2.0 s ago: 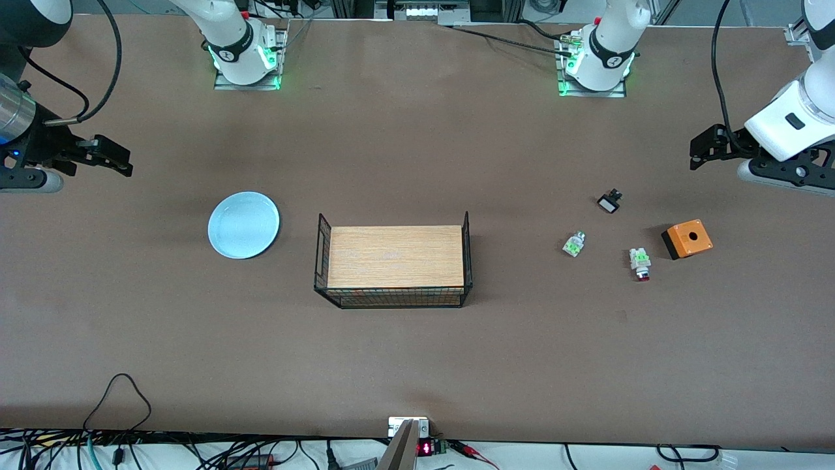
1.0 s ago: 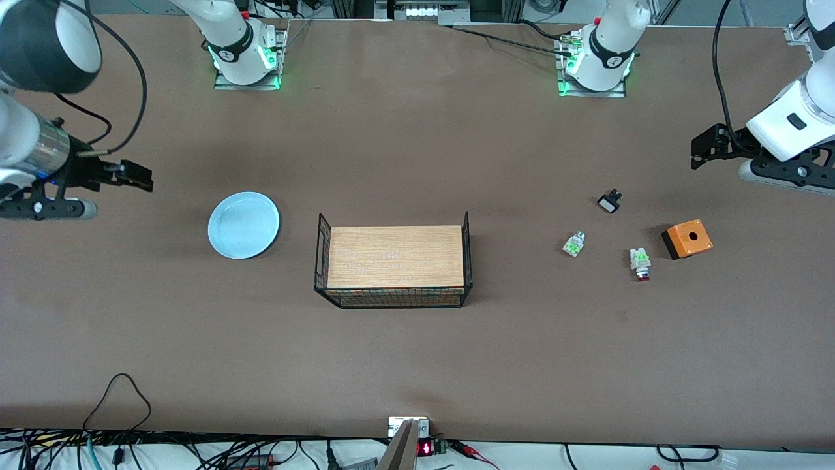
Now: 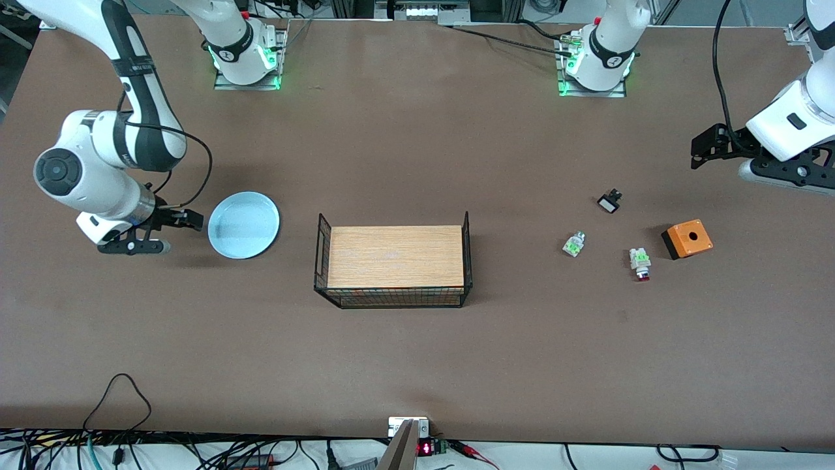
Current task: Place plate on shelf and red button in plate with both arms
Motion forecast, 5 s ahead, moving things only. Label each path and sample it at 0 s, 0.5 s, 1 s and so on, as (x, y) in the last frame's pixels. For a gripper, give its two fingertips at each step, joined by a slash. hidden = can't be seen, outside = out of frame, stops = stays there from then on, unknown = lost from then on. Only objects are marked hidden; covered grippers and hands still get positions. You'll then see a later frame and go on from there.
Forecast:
light blue plate: (244, 225) (244, 225) (244, 225) (244, 225) (243, 221) (241, 211) (242, 200) (274, 196) (337, 195) (364, 207) (375, 224)
robot's right gripper: (160, 227)/(197, 227) (173, 219)/(208, 218) (186, 222)/(219, 221) (201, 224)/(220, 222) (209, 222)/(212, 221) (203, 209)/(204, 209) (201, 190)/(202, 190) (234, 174)/(235, 175) (309, 159)/(309, 160) (345, 181)/(346, 182) (356, 199)/(356, 200)

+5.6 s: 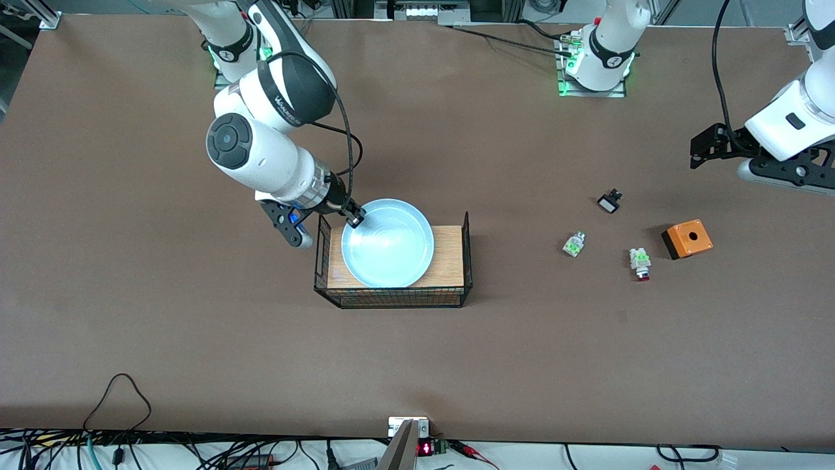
red push button: (639, 264) (639, 264) (639, 264) (639, 264) (639, 264) (640, 262) (643, 257) (644, 250) (633, 227) hidden (406, 222)
robot's left gripper: (694, 164)/(747, 174) (691, 162)/(743, 171) (669, 179)/(715, 188) (652, 221)/(692, 223) (642, 252)/(679, 251) (627, 261)/(662, 261) (628, 260)/(644, 260) (638, 244)/(655, 245) (609, 214)/(628, 218) (480, 198)/(499, 201) (399, 216)/(417, 219)
robot's right gripper: (359, 212)/(360, 213) (361, 217)/(361, 218) (357, 218)/(363, 225) (329, 199)/(353, 225) (234, 192)/(275, 210) (126, 209)/(173, 215) (97, 204)/(144, 206) (98, 197)/(145, 198) (95, 199)/(142, 199) (83, 197)/(133, 196) (82, 196)/(132, 196)

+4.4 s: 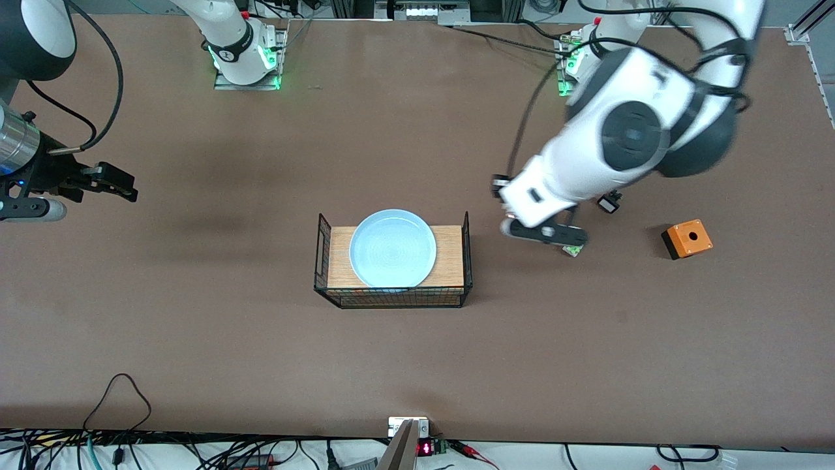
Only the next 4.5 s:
red push button: hidden (408, 219) (398, 236) (404, 244) stops
robot's left gripper: (500, 198)/(520, 201) (403, 212)/(422, 215) (392, 229)/(409, 233) (387, 231)/(419, 237) (419, 212)/(463, 216) (541, 208)/(591, 200) (641, 214)/(694, 216) (673, 211)/(727, 212) (705, 179)/(759, 175) (695, 178)/(747, 177)

